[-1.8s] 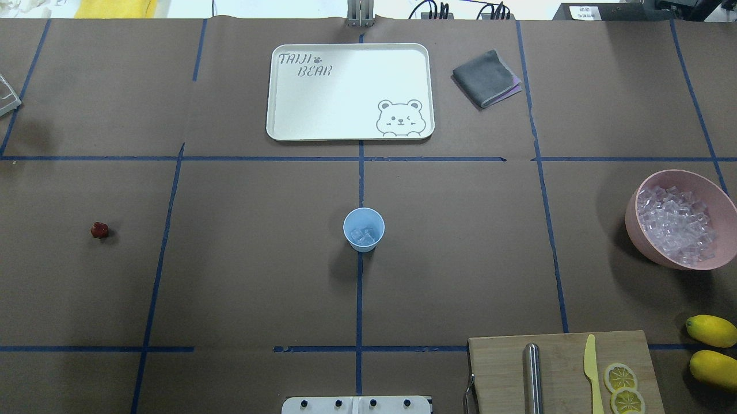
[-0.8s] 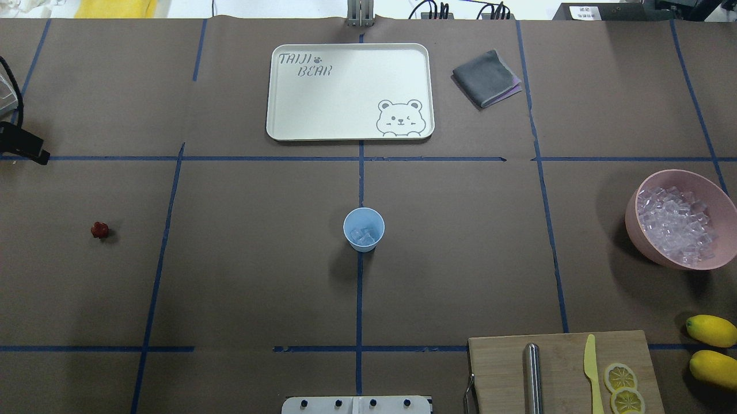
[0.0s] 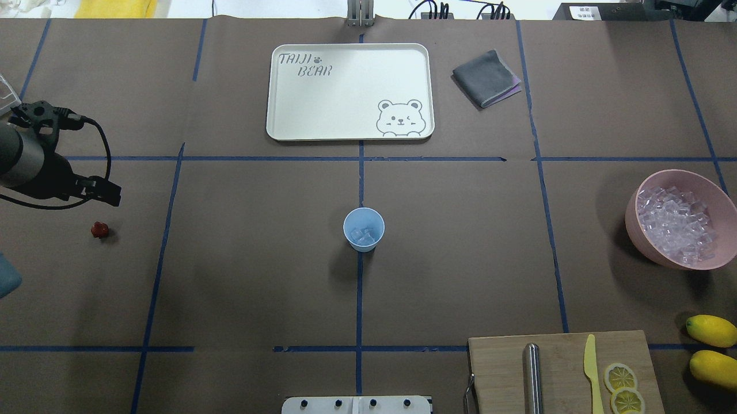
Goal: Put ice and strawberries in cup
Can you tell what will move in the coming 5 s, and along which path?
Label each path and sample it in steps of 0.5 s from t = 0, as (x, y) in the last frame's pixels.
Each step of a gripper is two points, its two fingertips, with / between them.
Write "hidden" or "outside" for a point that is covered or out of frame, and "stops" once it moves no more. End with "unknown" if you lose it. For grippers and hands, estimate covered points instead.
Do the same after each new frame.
red strawberry: (100, 230) (100, 230) (100, 230) (100, 230) (100, 230) (100, 230) (100, 224) (99, 218) (121, 213) (223, 210) (316, 205)
robot's left gripper: (70, 195)/(117, 201) (80, 206)/(123, 212) (74, 214)/(117, 219) (76, 222)/(118, 227) (86, 228)/(118, 232) (99, 229)/(113, 231) (97, 229)/(111, 231) (68, 229)/(87, 232) (107, 209)/(128, 210) (216, 214)/(235, 213) (308, 205)/(325, 202)

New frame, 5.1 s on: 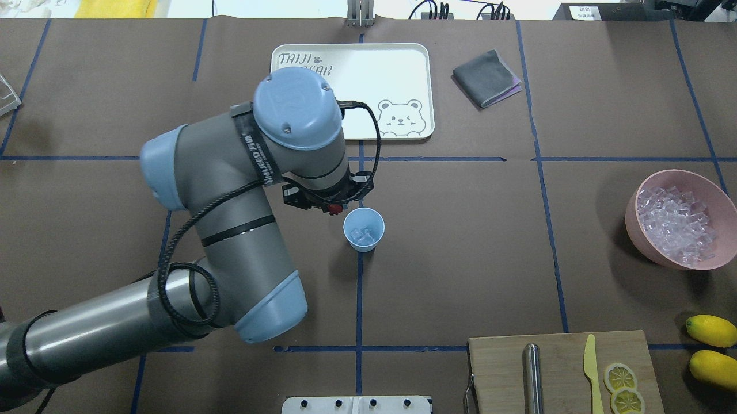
red strawberry: (334, 206) (364, 218) (364, 229) (365, 237) stops
robot's left gripper: (326, 207)/(343, 204) (356, 218)/(372, 215) (351, 219)/(378, 215) (332, 221)/(382, 213) (245, 220)/(297, 224) (127, 184)/(178, 201) (17, 147)/(65, 167) outside outside outside outside

